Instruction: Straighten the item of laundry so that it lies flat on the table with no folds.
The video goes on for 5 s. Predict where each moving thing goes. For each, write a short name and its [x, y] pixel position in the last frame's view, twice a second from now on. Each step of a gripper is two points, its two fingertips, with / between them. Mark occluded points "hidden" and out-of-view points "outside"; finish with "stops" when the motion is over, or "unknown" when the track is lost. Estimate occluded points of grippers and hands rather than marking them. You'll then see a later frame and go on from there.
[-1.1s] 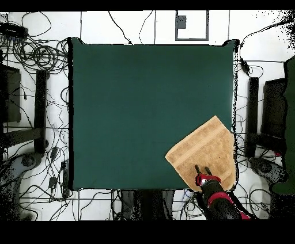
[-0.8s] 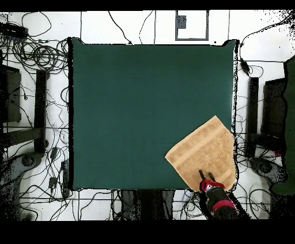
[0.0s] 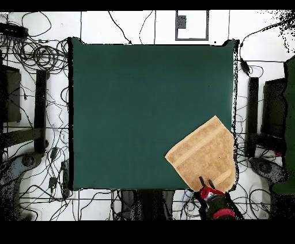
red and black gripper: [200, 177]/[210, 180] [190, 173]/[199, 175] [182, 169]/[189, 171] [173, 170]/[180, 171] [175, 168]/[181, 168] [174, 167]/[180, 166] [172, 167]/[179, 166] [170, 166]/[179, 165] stops

